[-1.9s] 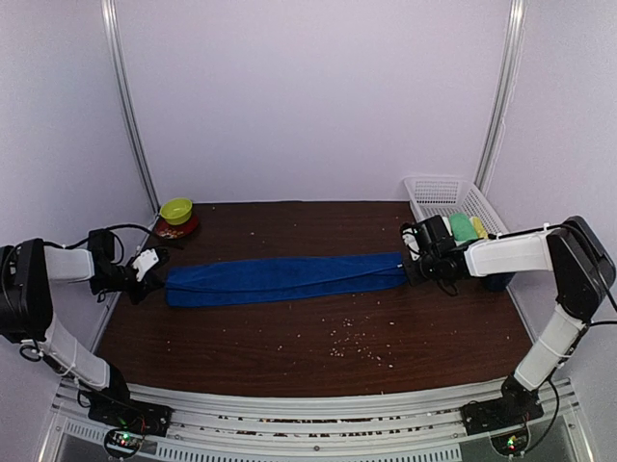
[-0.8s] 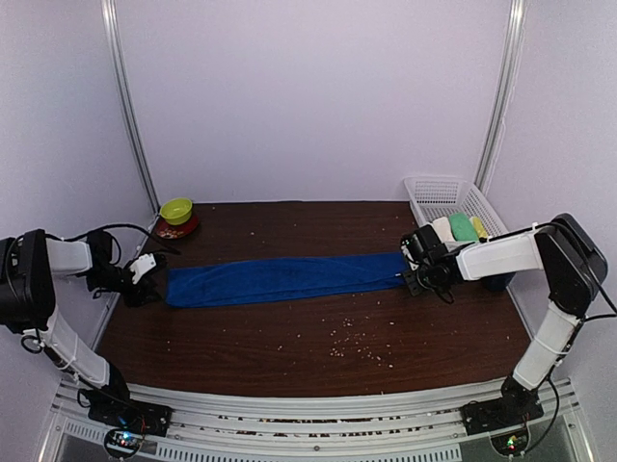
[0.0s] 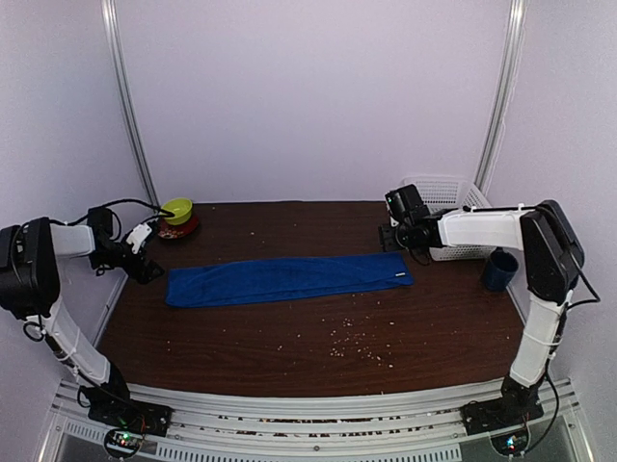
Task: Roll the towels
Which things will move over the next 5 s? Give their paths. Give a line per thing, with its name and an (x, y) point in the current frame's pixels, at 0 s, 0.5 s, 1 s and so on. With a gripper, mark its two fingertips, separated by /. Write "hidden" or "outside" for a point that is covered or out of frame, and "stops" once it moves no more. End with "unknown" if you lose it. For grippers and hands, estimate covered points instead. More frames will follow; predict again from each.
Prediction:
robot's right gripper: (384, 238)/(404, 234) (387, 245)/(407, 243) (393, 251)/(407, 250) (388, 255)/(400, 255) (390, 260)/(404, 260) (384, 255)/(397, 256) (384, 259)/(395, 259) (386, 264)/(393, 264) (391, 261)/(391, 261) (391, 248)/(391, 248) (387, 252)/(395, 251)

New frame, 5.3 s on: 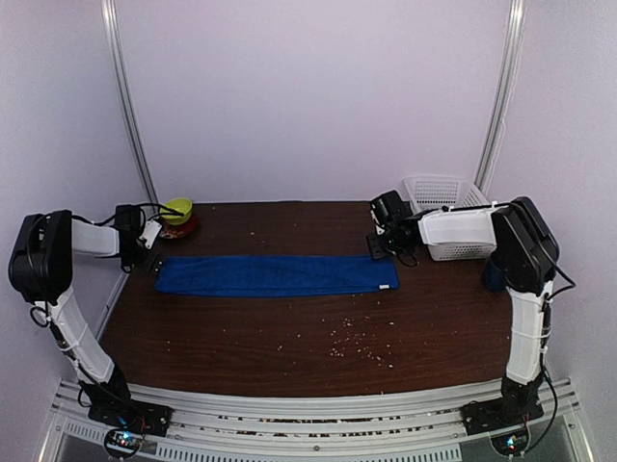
robot's left gripper: (133, 249)/(159, 265) (138, 227)/(163, 246) (182, 246)/(196, 275) (184, 251)/(198, 280) (185, 255)/(198, 283) stops
robot's right gripper: (372, 248)/(390, 244) (310, 264)/(322, 251) (279, 285)/(286, 272) (276, 295)/(281, 284) (272, 290)/(277, 279) (272, 289)/(277, 282) (272, 289)/(275, 284) (273, 285)/(274, 284) (274, 285)/(274, 285) (273, 289)/(273, 289) (273, 290)/(277, 283)

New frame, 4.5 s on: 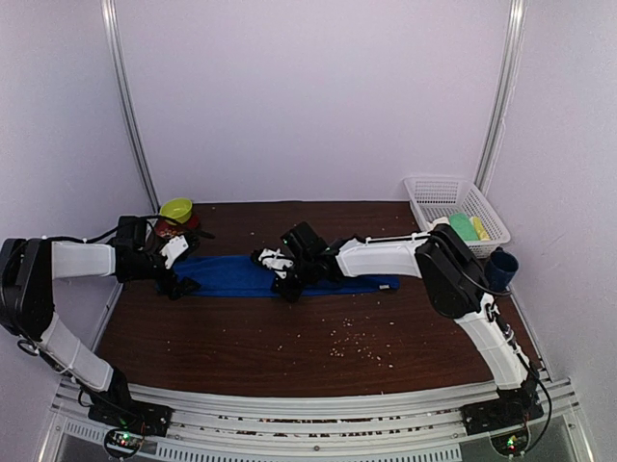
robot's left gripper: (186, 259)/(199, 286) (186, 259)/(199, 286) (186, 260)/(200, 287) (186, 261)/(200, 288) (186, 261)/(200, 288) (187, 261)/(200, 288) (186, 261)/(200, 288) (184, 264)/(198, 291) (174, 258)/(192, 283) (158, 245)/(180, 266) (152, 248)/(175, 266)
robot's right gripper: (273, 289)/(273, 289) (273, 290)/(277, 283) (274, 285)/(279, 277) (275, 282)/(279, 277) (277, 287)/(282, 279) (277, 287)/(281, 280) (277, 284)/(278, 284) (278, 286)/(278, 285) (279, 287)/(280, 286) (284, 284)/(294, 270) (350, 233)/(372, 223)

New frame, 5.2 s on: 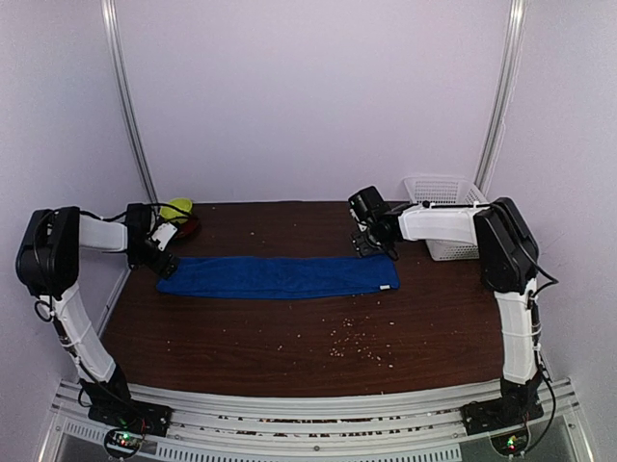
robot's left gripper: (151, 251)/(175, 269) (148, 252)/(172, 270) (146, 251)/(170, 269) (148, 232)/(172, 250) (196, 245)/(209, 275) (221, 257)/(228, 288) (223, 267)/(230, 294) (211, 262)/(220, 289) (180, 247)/(195, 274) (164, 256)/(183, 283) (162, 259)/(184, 289)
robot's right gripper: (360, 244)/(383, 233) (372, 255)/(394, 245) (384, 252)/(406, 243) (371, 231)/(396, 224) (326, 278)/(346, 263) (366, 274)/(389, 271) (383, 264)/(403, 267) (379, 268)/(393, 271) (379, 269)/(382, 270) (398, 242)/(399, 242) (358, 200)/(359, 200)

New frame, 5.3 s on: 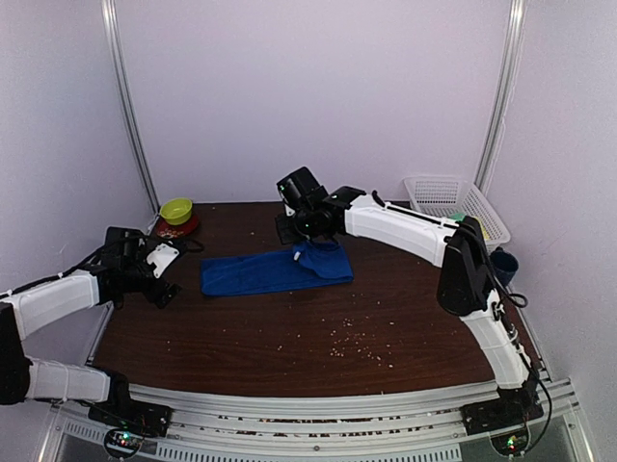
blue towel: (281, 269) (271, 269) (264, 269) stops
robot's left gripper: (156, 261)/(179, 289) (151, 264)/(175, 290) (155, 262)/(179, 285) (156, 260)/(180, 283) (159, 260)/(183, 283) (183, 258)/(202, 278) (186, 251)/(200, 257) (195, 250)/(202, 253) (216, 257)/(217, 258) (209, 264)/(209, 264) (203, 258)/(212, 264)
robot's right gripper: (289, 228)/(290, 228) (257, 231)/(257, 231) (224, 255)/(225, 256) (221, 253)/(223, 254) (221, 258)/(224, 260) (219, 254)/(224, 257) (230, 238)/(242, 241) (294, 234)/(304, 235) (295, 256)/(302, 256) (309, 271)/(315, 272) (303, 263)/(310, 263)

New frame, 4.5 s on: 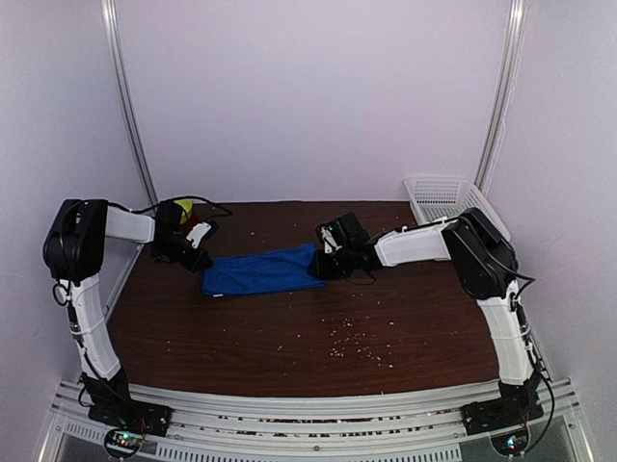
blue towel: (263, 271) (262, 270) (261, 269) (261, 269) (261, 269) (260, 269) (260, 269) (262, 269) (264, 269) (275, 275) (298, 298)
robot's left gripper: (210, 265)/(210, 265) (205, 260)/(210, 263) (201, 249)/(210, 255) (204, 258)/(209, 262) (203, 259)/(208, 262) (202, 257)/(207, 261) (196, 253)/(208, 261) (180, 224)/(204, 239) (152, 246)/(175, 265) (153, 255)/(176, 276) (153, 256)/(176, 277)
robot's right gripper: (308, 272)/(314, 272) (305, 269)/(312, 269) (290, 232)/(297, 233) (301, 248)/(306, 248) (301, 241)/(306, 241) (308, 246)/(312, 247) (317, 248)/(322, 248) (319, 237)/(336, 233) (310, 255)/(339, 237) (331, 266)/(359, 247) (333, 332)/(361, 303)

